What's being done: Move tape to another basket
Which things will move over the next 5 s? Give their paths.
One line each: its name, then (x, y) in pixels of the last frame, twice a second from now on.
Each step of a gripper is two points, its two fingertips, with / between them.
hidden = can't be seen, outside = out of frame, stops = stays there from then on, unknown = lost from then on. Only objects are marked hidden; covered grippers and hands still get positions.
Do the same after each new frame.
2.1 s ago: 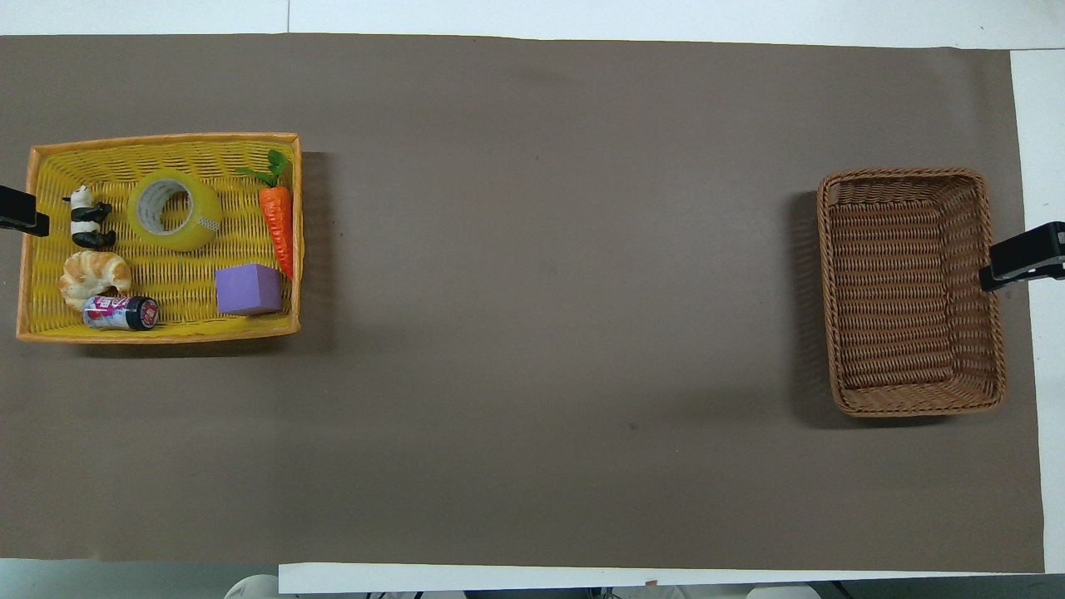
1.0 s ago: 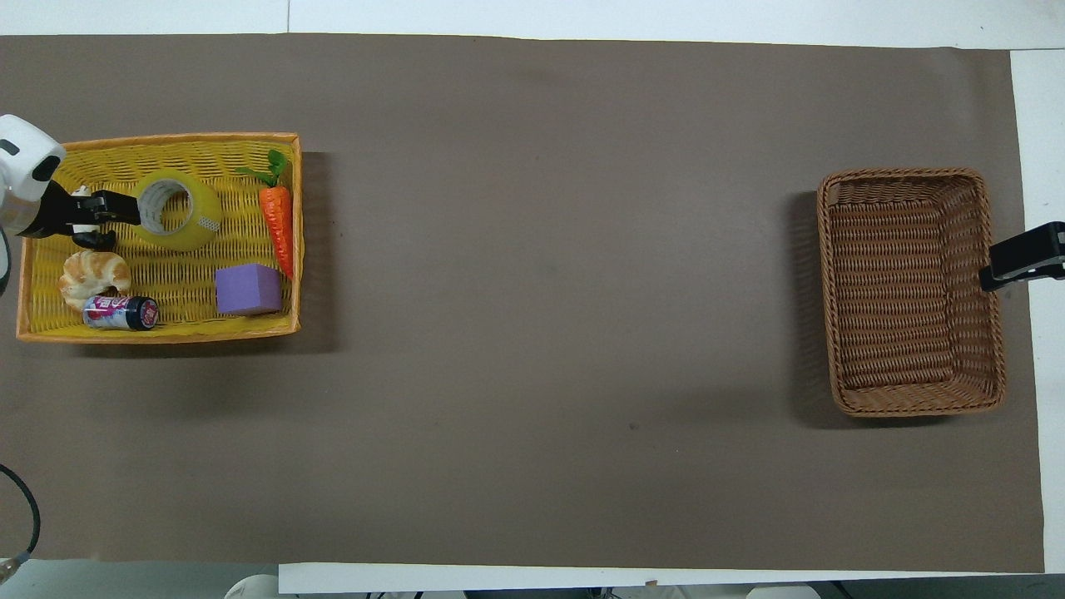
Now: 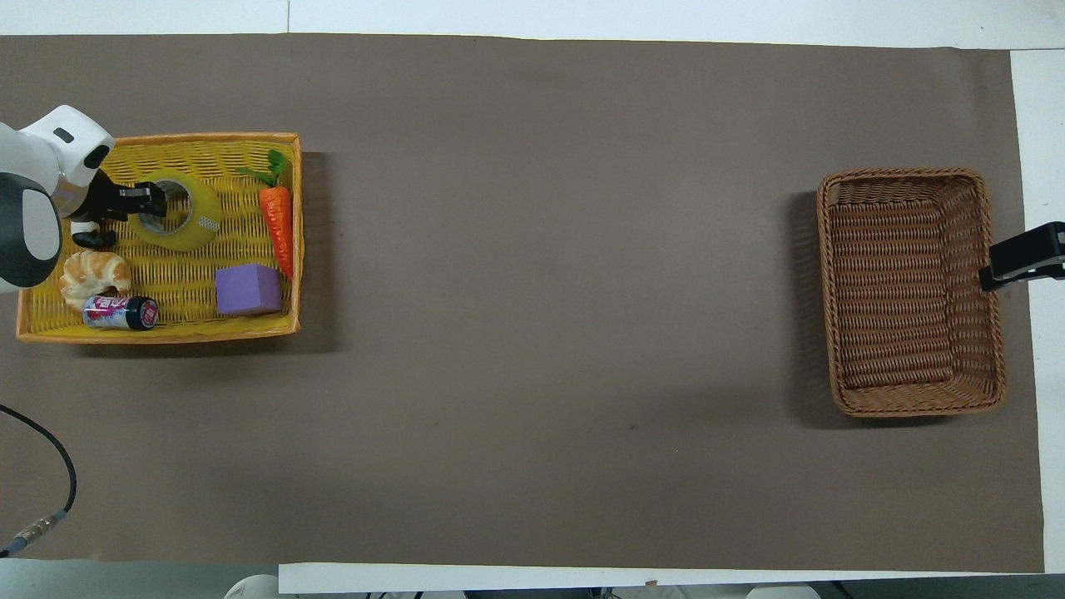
yellow tape roll: (175, 210) (175, 210) (176, 200) (192, 173) (375, 179) (432, 203) (439, 209) (459, 227) (461, 234) stops
robot's left gripper: (156, 208)/(119, 213) (158, 220)/(130, 224) (158, 221)/(144, 223) (165, 180)/(151, 184) (367, 198)/(353, 202) (409, 215)/(395, 220) (415, 223)/(401, 228) (442, 244)/(427, 249) stops
robot's right gripper: outside/(988, 280) outside/(988, 280) outside/(988, 280) outside/(988, 280) outside/(988, 280) (1062, 281)/(973, 277) (768, 207)/(725, 190) (594, 196)/(565, 163) (533, 219)/(505, 184) (508, 242)/(478, 209) (504, 243)/(478, 213)

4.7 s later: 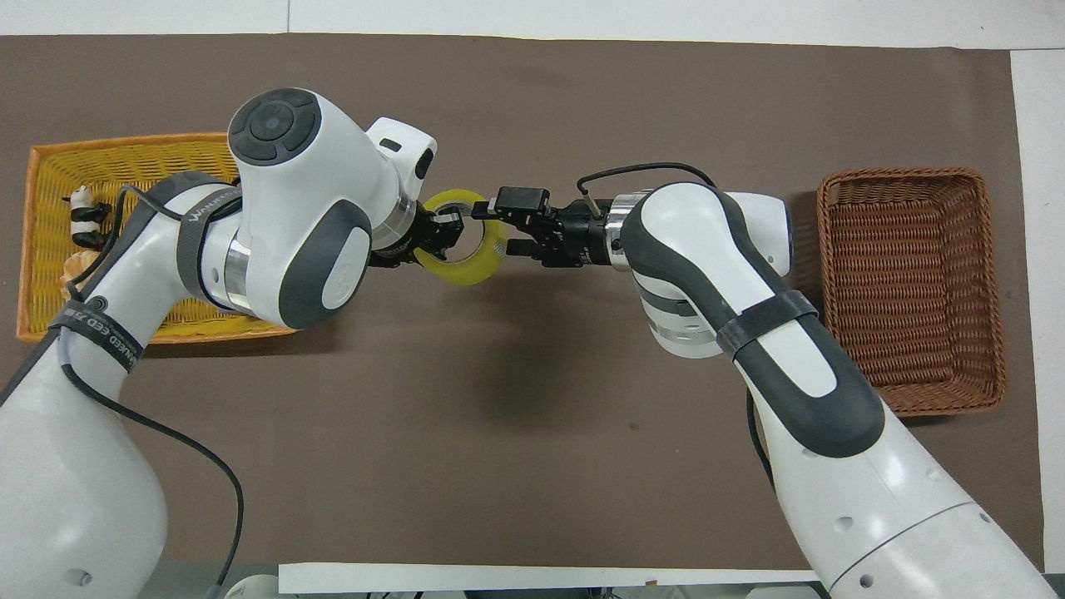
yellow tape roll: (459, 238) (458, 239) (461, 235) (468, 231) (587, 200) (781, 227) (918, 278) (893, 297) stops
robot's left gripper: (437, 251)/(423, 256) (436, 253)/(422, 258) (440, 253)/(422, 259) (394, 207)/(328, 237) (97, 191)/(28, 227) (13, 191)/outside outside outside stops
robot's right gripper: (508, 244)/(478, 211) (496, 239)/(477, 219) (497, 238)/(477, 219) (497, 238)/(479, 220) (600, 206)/(578, 195) (871, 215)/(863, 205) (948, 284)/(946, 280) (922, 299)/(919, 299) (928, 300)/(919, 302) (984, 244)/(943, 267) (1040, 239)/(967, 249)

